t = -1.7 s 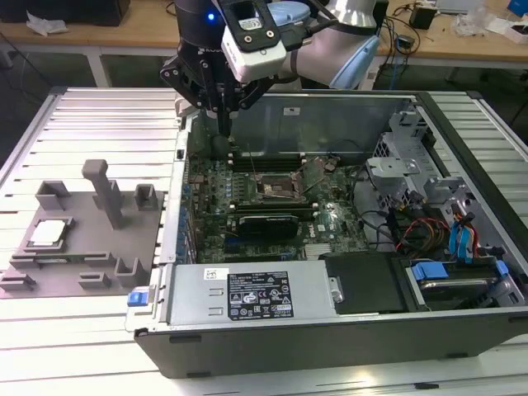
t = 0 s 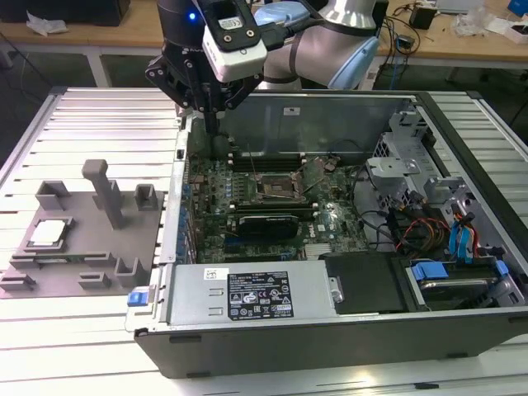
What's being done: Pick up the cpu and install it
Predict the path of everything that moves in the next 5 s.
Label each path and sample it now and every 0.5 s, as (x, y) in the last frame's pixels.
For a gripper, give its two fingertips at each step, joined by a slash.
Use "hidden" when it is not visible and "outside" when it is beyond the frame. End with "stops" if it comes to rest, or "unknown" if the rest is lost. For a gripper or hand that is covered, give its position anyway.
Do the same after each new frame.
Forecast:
gripper: (213, 133)/(212, 133) (209, 133)/(209, 133) (205, 133)/(205, 133) (200, 133)/(199, 133) (193, 133)/(193, 133) (188, 133)/(187, 133) (179, 133)/(179, 133) (173, 133)/(172, 133) (166, 133)/(166, 133) (159, 133)/(158, 133) (150, 133)/(149, 133)

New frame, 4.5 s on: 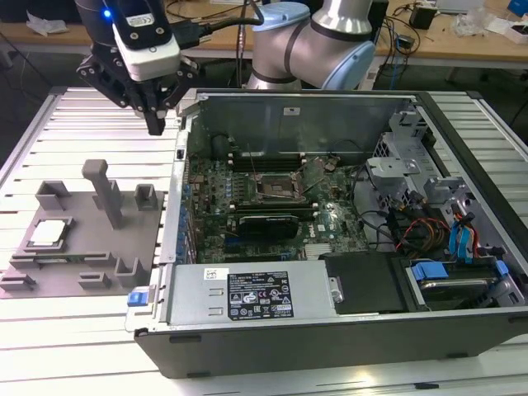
gripper: (159, 133)/(158, 133) (150, 133)/(149, 133) (139, 133)/(139, 133) (128, 133)/(128, 133) (119, 133)/(118, 133) (108, 133)/(108, 133) (98, 132)/(98, 132) (89, 132)/(89, 132) (77, 132)/(77, 132) (65, 132)/(64, 132) (55, 134)/(54, 134)

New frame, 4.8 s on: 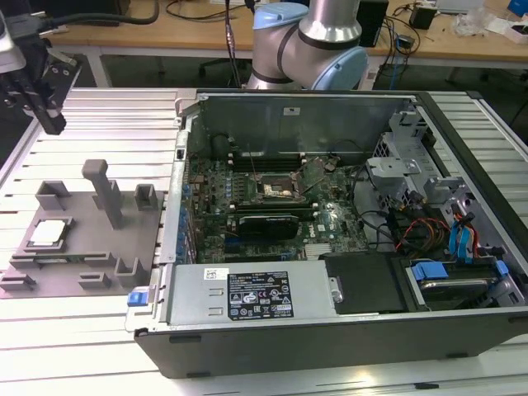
gripper: (58, 132)/(57, 132) (50, 137)/(49, 137) (44, 142)/(44, 142) (39, 144)/(39, 144) (35, 146)/(34, 146) (29, 148)/(29, 148) (24, 155)/(24, 155) (24, 164)/(24, 164) (25, 170)/(24, 170) stops

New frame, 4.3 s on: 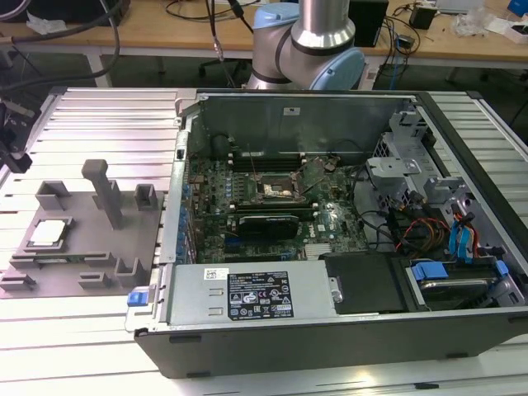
gripper: (25, 170)/(24, 170) (25, 171)/(24, 171) (25, 171)/(24, 171) (23, 172)/(22, 172) (19, 173)/(18, 173) (15, 175)/(14, 175) (11, 178)/(11, 178) (9, 180)/(9, 180) (7, 182)/(7, 182) (6, 186)/(6, 186) (7, 189)/(6, 189)

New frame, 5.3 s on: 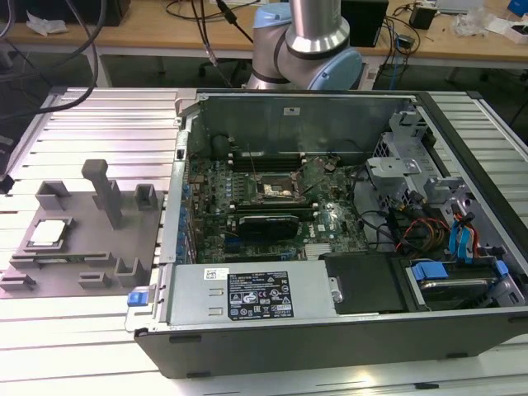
gripper: (8, 192)/(8, 192) (12, 198)/(11, 198) (16, 203)/(15, 203) (19, 209)/(18, 209) (22, 218)/(22, 218) (28, 224)/(28, 224) (33, 229)/(33, 229) (40, 232)/(39, 232) (48, 233)/(47, 233) stops

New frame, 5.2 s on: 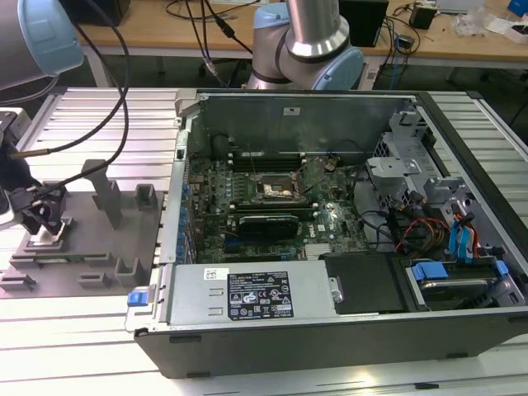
gripper: (54, 232)/(43, 232) (62, 231)/(34, 231) (65, 232)/(34, 231) (66, 231)/(35, 231) (67, 231)/(33, 230) (70, 232)/(31, 231) (71, 233)/(32, 233) stops

